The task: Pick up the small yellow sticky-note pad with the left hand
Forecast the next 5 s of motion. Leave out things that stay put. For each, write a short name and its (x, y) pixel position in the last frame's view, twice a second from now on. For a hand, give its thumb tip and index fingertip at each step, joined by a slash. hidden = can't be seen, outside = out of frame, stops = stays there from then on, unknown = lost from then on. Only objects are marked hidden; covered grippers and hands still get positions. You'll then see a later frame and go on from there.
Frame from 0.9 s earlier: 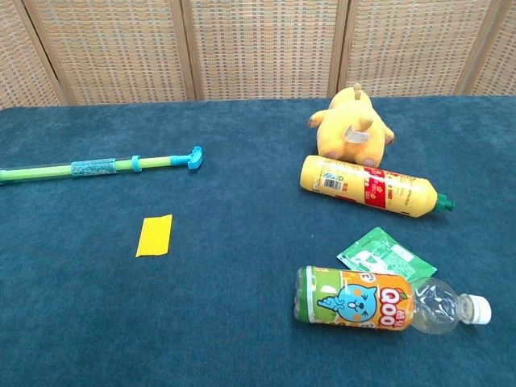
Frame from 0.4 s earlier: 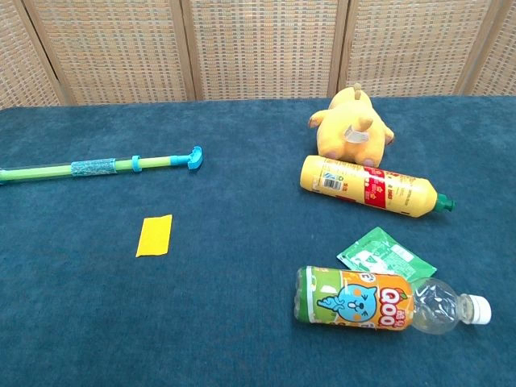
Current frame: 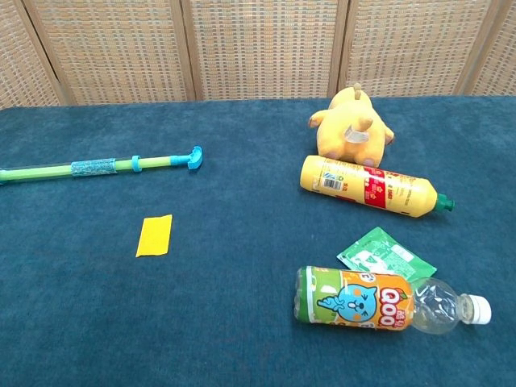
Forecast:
left robot hand: outside outside (28, 245)/(60, 155) (98, 248)/(128, 168) (137, 258)/(166, 185) (153, 259)/(182, 190) (145, 227)/(174, 184) (141, 217)/(171, 177) (144, 235)/(170, 179) (142, 251)/(157, 217) (146, 257)/(160, 227)

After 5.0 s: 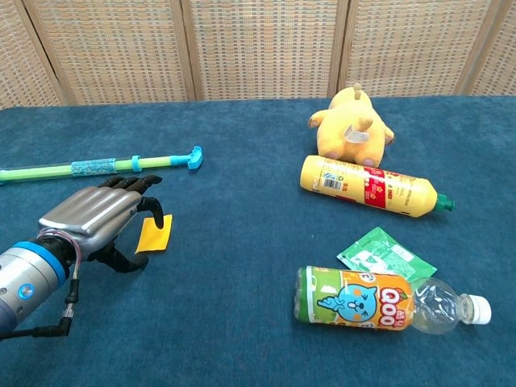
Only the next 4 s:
yellow sticky note: (155, 233) (154, 230) (154, 229) (154, 227) (155, 219) (165, 190) (178, 157) (182, 137) (179, 164)
left robot hand: (146, 257)/(160, 227) (145, 245)/(156, 229) (144, 242)/(153, 230) (144, 238)/(148, 229) (148, 215)/(151, 208) (160, 181)/(162, 173) (170, 144)/(172, 135) (168, 124)/(168, 112) (167, 159)/(168, 145)

